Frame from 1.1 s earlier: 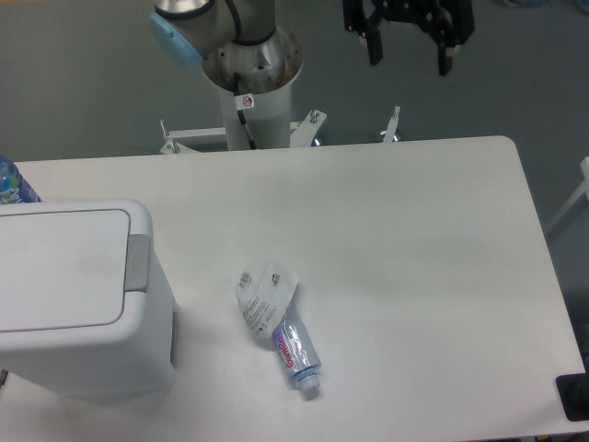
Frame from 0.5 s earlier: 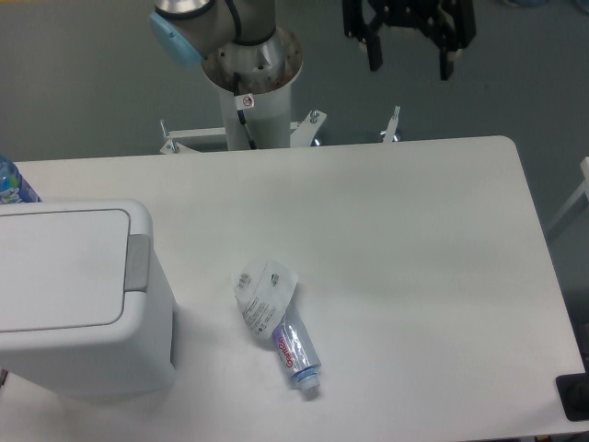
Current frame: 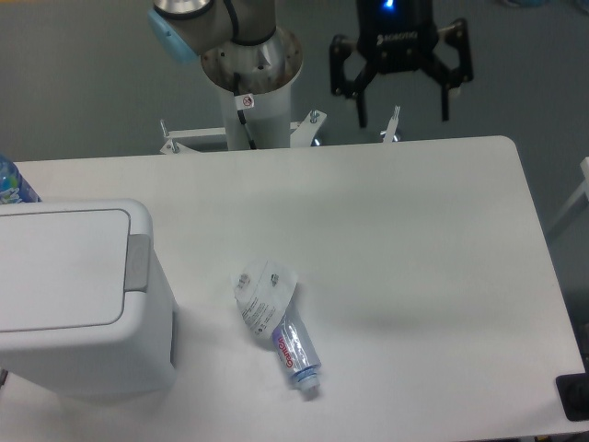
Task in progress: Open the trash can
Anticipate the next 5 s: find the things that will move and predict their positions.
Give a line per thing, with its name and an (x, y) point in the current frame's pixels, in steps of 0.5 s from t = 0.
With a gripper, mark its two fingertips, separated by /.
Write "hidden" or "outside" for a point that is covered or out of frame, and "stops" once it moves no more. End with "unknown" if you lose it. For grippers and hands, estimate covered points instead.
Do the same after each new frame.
white trash can lid: (62, 270) (62, 270) (62, 270) (62, 270) (62, 270) (62, 270) (62, 270) (62, 270) (58, 267) (50, 258) hidden
white plastic wrapper: (265, 296) (265, 296) (265, 296) (265, 296) (265, 296) (265, 296) (256, 303) (240, 316) (229, 324) stops
gripper: (450, 114)/(374, 121) (381, 168)/(306, 178) (316, 206)/(242, 211) (261, 235)/(188, 235) (232, 257)/(158, 256) (219, 266)/(146, 263) (215, 268)/(143, 265) stops

